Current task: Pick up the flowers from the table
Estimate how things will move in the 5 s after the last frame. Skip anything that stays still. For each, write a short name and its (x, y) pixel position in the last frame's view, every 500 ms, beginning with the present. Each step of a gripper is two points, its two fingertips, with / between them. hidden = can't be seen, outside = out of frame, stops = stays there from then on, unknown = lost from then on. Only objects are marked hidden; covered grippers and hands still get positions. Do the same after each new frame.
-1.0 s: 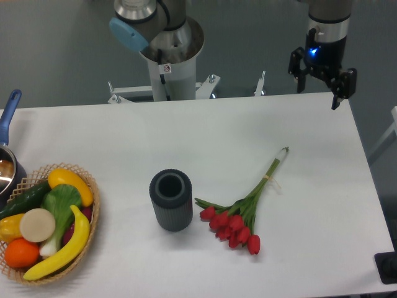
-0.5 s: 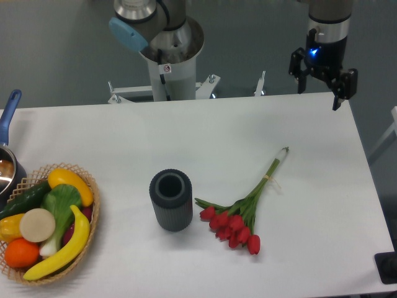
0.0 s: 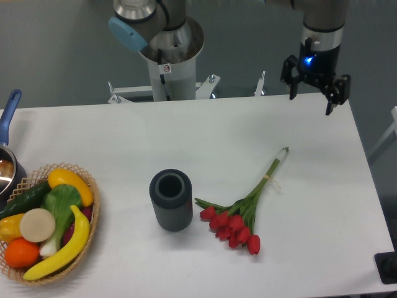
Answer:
red tulip bouquet: (243, 210) (243, 210) (243, 210) (243, 210) (243, 210) (243, 210) (243, 210) (244, 211) (245, 212) (252, 217) (255, 208)
gripper: (328, 111)/(295, 98) (310, 132)/(276, 120) (293, 161)/(261, 148) (282, 179)/(252, 164) (277, 191)/(249, 175) (276, 197)/(250, 181) (272, 196)/(255, 185) (268, 194)/(256, 187) (267, 194)/(259, 189) (274, 197)/(268, 194) (280, 198)/(272, 194)

